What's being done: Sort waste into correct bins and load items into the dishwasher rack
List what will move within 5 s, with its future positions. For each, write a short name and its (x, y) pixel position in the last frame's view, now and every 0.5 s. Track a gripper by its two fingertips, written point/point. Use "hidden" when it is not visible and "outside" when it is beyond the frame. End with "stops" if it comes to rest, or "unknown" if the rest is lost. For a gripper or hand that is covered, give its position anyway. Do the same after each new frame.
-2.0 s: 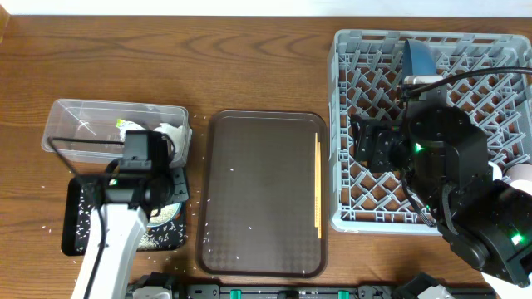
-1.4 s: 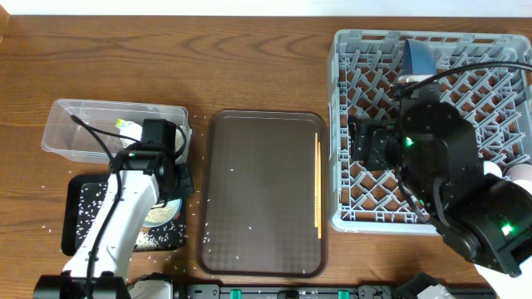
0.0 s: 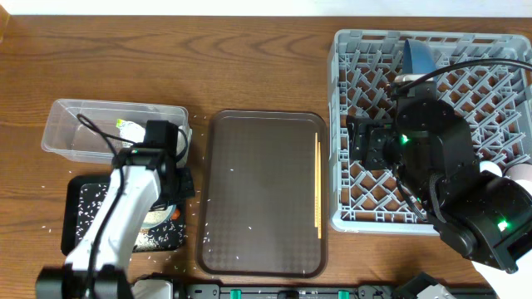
light blue bowl: (153, 204) (150, 199) (137, 195) (127, 192) (116, 191) (115, 191) (118, 192) (114, 192) (113, 193) (117, 190) (147, 169)
white rice: (153, 208) (150, 204) (137, 208) (125, 223) (122, 226) stops
robot's left gripper: (177, 195)/(178, 195) (180, 182)/(180, 182) (155, 175)/(156, 175) (133, 172)/(133, 171) (112, 182)/(112, 182) (114, 182)/(114, 182) (119, 184)/(119, 184) (114, 184)/(114, 184) (115, 184)/(115, 184) (114, 185)/(115, 185) (148, 161)/(149, 161)
robot's right gripper: (348, 118)/(390, 116) (347, 116)/(391, 115) (349, 115)/(394, 114) (352, 112)/(398, 112) (352, 112)/(398, 112) (352, 109)/(398, 109) (352, 109)/(398, 108) (352, 109)/(398, 108) (352, 108)/(398, 108) (351, 107)/(398, 107) (357, 95)/(405, 97)

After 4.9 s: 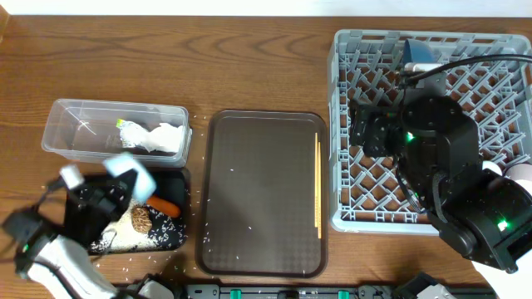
light blue bowl: (131, 177) (211, 136) (256, 140) (301, 115) (336, 112) (352, 110) (357, 119) (358, 127) (368, 126) (381, 141) (381, 149)
robot's left gripper: (135, 171)/(135, 170) (221, 141)/(222, 141) (263, 150)/(263, 151) (300, 117)/(300, 118) (346, 114)/(347, 115) (356, 111)/(357, 111) (364, 117)/(365, 117) (366, 125)/(367, 125) (374, 123)/(374, 123) (388, 141)/(389, 141) (390, 147)/(390, 148)
robot's right gripper: (352, 100)/(398, 101) (403, 88)/(452, 100) (393, 103)/(440, 113) (449, 99)/(494, 125) (467, 111)/(510, 144) (460, 113)/(502, 143) (458, 115)/(500, 145) stops

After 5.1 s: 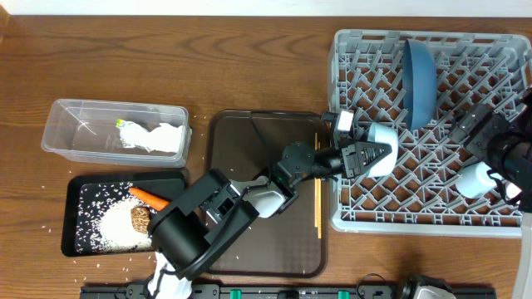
light blue bowl: (381, 150) (391, 163) (394, 168) (393, 168) (393, 168) (393, 168) (393, 166) (394, 162) (396, 160) (395, 163) (394, 166)
robot's left gripper: (388, 147)/(391, 148) (378, 140)/(385, 142) (364, 131)/(374, 136) (315, 100)/(328, 103) (211, 133)/(242, 123) (133, 156)/(170, 137) (114, 163)/(151, 140) stops
robot's right gripper: (457, 118)/(499, 147) (457, 118)/(499, 147) (456, 120)/(500, 148) (441, 139)/(475, 159) (431, 148)/(460, 166) (414, 155)/(440, 169) (409, 165)/(427, 174) (414, 166)/(421, 170) (423, 161)/(423, 161) (442, 157)/(442, 157) (412, 172)/(437, 184)

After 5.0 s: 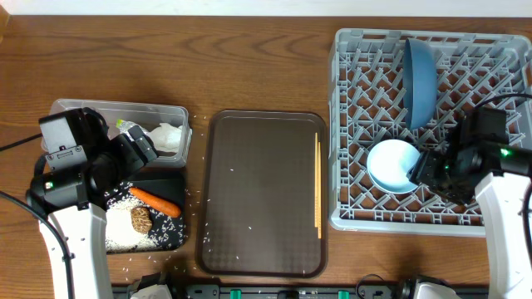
light blue bowl: (394, 166) (393, 164) (393, 162) (406, 157) (440, 146) (477, 123) hidden hidden hidden hidden (520, 98)
robot's right gripper: (412, 172)/(437, 184) (409, 168)/(421, 175) (412, 170)/(412, 170) (418, 160)/(418, 160) (462, 163)/(462, 163) (508, 135)/(508, 135) outside outside outside outside outside

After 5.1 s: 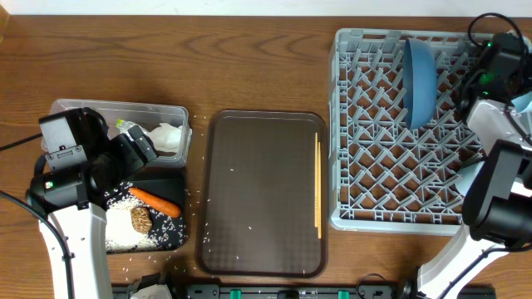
light blue bowl: (520, 98) (517, 98) (507, 95) (500, 97) (500, 98) hidden (479, 105) stops
robot's right gripper: outside outside (512, 77)/outside (490, 87)/(525, 70) (483, 92)/(523, 80) (470, 94)/(511, 95) (470, 73)/(509, 81) (432, 76)/(463, 79) (319, 125)/(332, 120) (283, 164)/(289, 163) (303, 176)/(310, 177)

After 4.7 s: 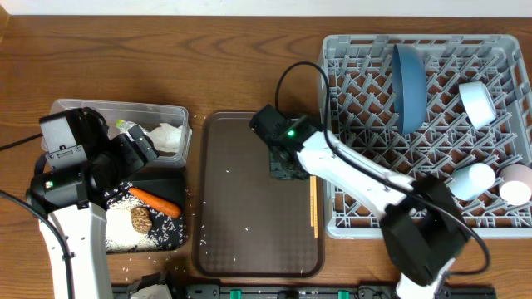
wooden chopstick: (312, 179) (307, 179) (303, 179) (302, 165) (320, 135) (356, 130) (334, 133) (335, 144) (335, 148) stops
wooden chopstick: (315, 190) (315, 190) (315, 190) (315, 190) (315, 190) (315, 190) (315, 190) (315, 190) (311, 190) (304, 190) (300, 190)
robot's right gripper: (290, 169)/(297, 169) (305, 180)/(313, 180) (302, 179)/(302, 179) (300, 171)/(300, 171) (324, 136)/(324, 136) (354, 128)/(354, 128) (332, 132)/(349, 132) (295, 164)/(307, 162) (298, 180)/(313, 179) (299, 184)/(313, 183) (295, 182)/(295, 182)

